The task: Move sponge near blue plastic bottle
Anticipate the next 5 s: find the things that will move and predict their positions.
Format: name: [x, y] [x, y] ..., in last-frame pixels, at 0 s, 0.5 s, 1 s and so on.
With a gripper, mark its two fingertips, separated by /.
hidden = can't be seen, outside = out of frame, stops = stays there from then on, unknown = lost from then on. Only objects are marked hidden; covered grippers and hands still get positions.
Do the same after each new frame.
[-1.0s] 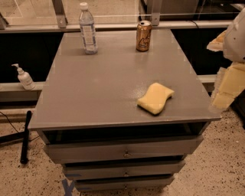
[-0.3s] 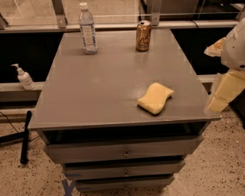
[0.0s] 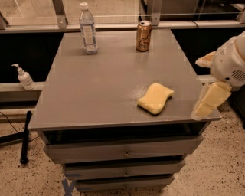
yellow sponge: [155, 98] [155, 98] [153, 98] [150, 97] [147, 97] [142, 91] [138, 85] [130, 77] [114, 63] [104, 53] [100, 49]
robot gripper: [194, 118]/[196, 63] [177, 120]/[183, 72] [163, 118]/[170, 78] [153, 114]/[159, 83] [142, 110]/[147, 89] [138, 105]/[143, 83] [134, 99]/[139, 78] [126, 90]/[131, 70] [111, 75]/[116, 57] [101, 64]/[105, 47] [98, 60]/[101, 44]

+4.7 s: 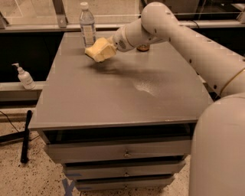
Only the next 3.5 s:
yellow sponge: [100, 49] [100, 49] [101, 49] [101, 48] [103, 47] [105, 49] [106, 52] [106, 52]
robot gripper: [97, 60]/[101, 44] [98, 60]/[101, 44] [98, 59]/[102, 44] [98, 58]/[102, 43] [99, 57]/[103, 42] [96, 58]/[104, 38] [97, 60]/[107, 35] [98, 60]/[109, 35]

